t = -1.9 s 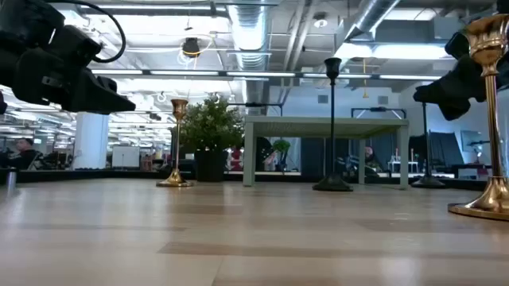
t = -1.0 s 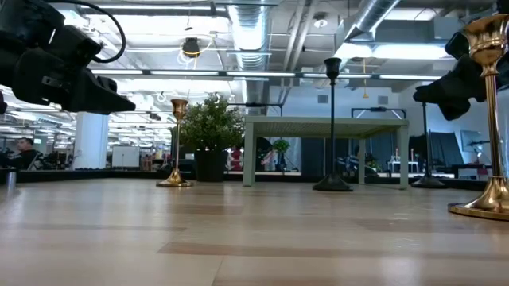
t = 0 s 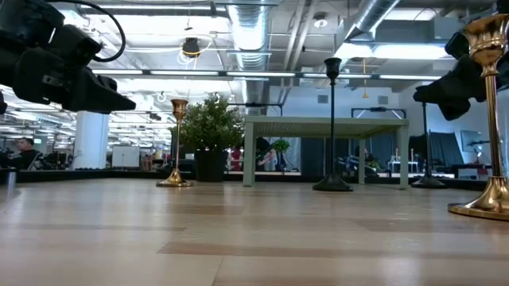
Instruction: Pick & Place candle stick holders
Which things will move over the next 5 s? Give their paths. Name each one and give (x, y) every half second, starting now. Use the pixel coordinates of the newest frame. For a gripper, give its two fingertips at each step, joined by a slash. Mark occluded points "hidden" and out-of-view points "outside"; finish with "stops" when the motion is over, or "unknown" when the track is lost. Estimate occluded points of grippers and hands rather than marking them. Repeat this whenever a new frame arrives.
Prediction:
robot's left gripper: (132, 108)/(131, 108) (133, 104)/(133, 104) (134, 102)/(134, 102) (135, 100)/(135, 100) (135, 99)/(135, 99) (139, 86)/(139, 86) (151, 81)/(150, 81) (173, 65)/(173, 65) (175, 48)/(175, 48) (175, 47)/(175, 46) (182, 56)/(182, 56)
robot's right gripper: (415, 99)/(414, 99) (415, 99)/(414, 99) (415, 99)/(414, 99) (415, 99)/(414, 99) (415, 99)/(414, 99) (413, 93)/(412, 94) (415, 76)/(415, 76) (435, 72)/(435, 72) (501, 50)/(501, 50) (485, 56)/(485, 56) (444, 64)/(444, 64)

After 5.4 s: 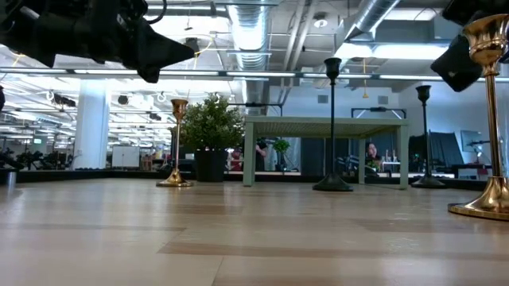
gold candlestick holder: (492, 118) (492, 118) (492, 118) (492, 118) (492, 118) (493, 118) (498, 117) (502, 115) (475, 88) (427, 44) (379, 0)
robot's left gripper: (190, 51)/(190, 51) (188, 44)/(188, 43) (188, 44)/(188, 44) (184, 37)/(183, 36) stops
robot's right gripper: (432, 71)/(432, 71) (428, 72)/(428, 72) (428, 70)/(428, 70) (487, 67)/(487, 67) (496, 93)/(494, 93) outside/(477, 103) outside/(475, 104) (494, 100)/(485, 104) (481, 89)/(479, 89) (424, 16)/(424, 16) outside

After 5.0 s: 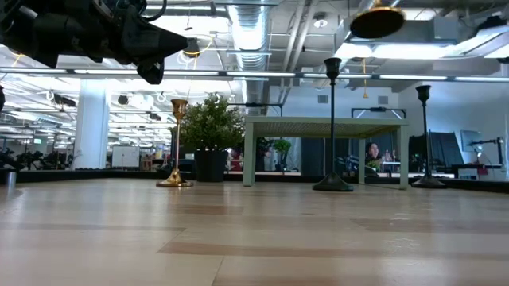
gold candlestick holder: (379, 0) (347, 0) (330, 33) (323, 68) (329, 83) (331, 90) (330, 94) (330, 98) stops
robot's left gripper: (182, 40)/(182, 40) (182, 44)/(181, 44) (181, 45)/(181, 45) (181, 48)/(181, 47) (176, 58)/(176, 58) stops
robot's right gripper: outside outside (326, 33)/(326, 33) (319, 67)/(319, 67) (324, 83)/(324, 83) (324, 89)/(324, 89) (327, 92)/(327, 92) (326, 99)/(326, 99) (325, 100)/(327, 101) (334, 84)/(339, 89) (376, 47)/(378, 55)

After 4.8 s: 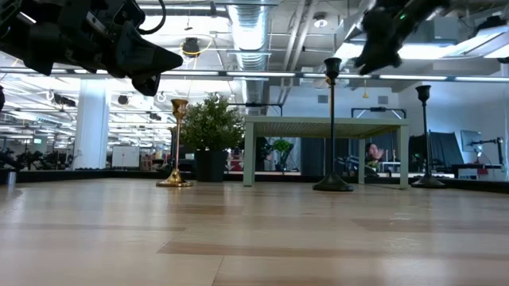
robot's left gripper: (176, 58)/(176, 58) (176, 58)/(176, 58) (176, 58)/(176, 58) (176, 58)/(176, 58) (176, 58)/(176, 58) (176, 58)/(176, 58) (180, 62)/(180, 62) (177, 73)/(177, 73) (167, 85)/(167, 85) (166, 91)/(167, 90) (165, 124)/(171, 123)
robot's right gripper: (358, 65)/(362, 72) (397, 15)/(396, 23) outside (425, 17)/(425, 17) (413, 28)/(413, 28) (421, 35)/(421, 35) (428, 42)/(428, 42) (428, 42)/(428, 42) (421, 47)/(421, 47) stops

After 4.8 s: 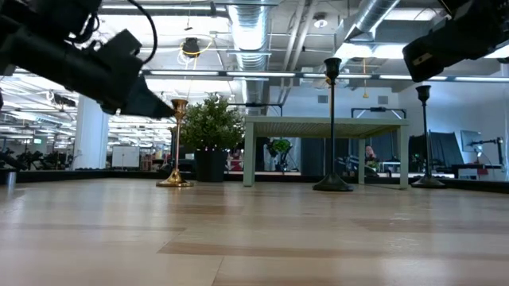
gold candlestick holder: (177, 143) (177, 143) (177, 143) (177, 143) (177, 143) (176, 143) (176, 143) (193, 111) (210, 79) (233, 50) (267, 55)
robot's left gripper: (167, 113)/(170, 112) (164, 132)/(174, 134) (169, 136)/(181, 133) (172, 139)/(184, 136) (174, 150)/(183, 149) (178, 148)/(182, 148) (180, 148)/(181, 148) (184, 142)/(185, 142) (206, 87)/(207, 87) (236, 33)/(237, 33) (271, 58)/(271, 58)
robot's right gripper: (421, 47)/(421, 47) (421, 47)/(421, 47) (421, 47)/(421, 47) (420, 49)/(420, 49) (419, 53)/(419, 53) (419, 55)/(419, 55) stops

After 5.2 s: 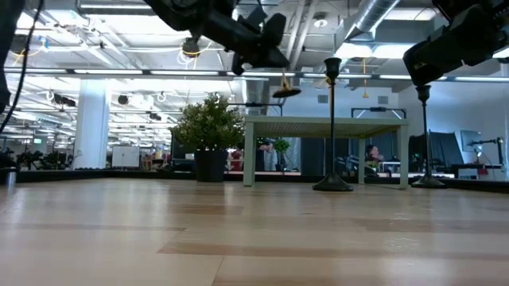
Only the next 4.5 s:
gold candlestick holder: (282, 66) (290, 82) (291, 88) (292, 93) (293, 96) stops
robot's left gripper: (285, 64)/(286, 64) (291, 86)/(292, 86) (296, 88)/(297, 87) (295, 97)/(296, 97) (297, 104)/(298, 103) (296, 103)/(300, 102) (296, 103)/(305, 99) (292, 102)/(302, 99) (265, 77)/(274, 71) (244, 61)/(248, 53)

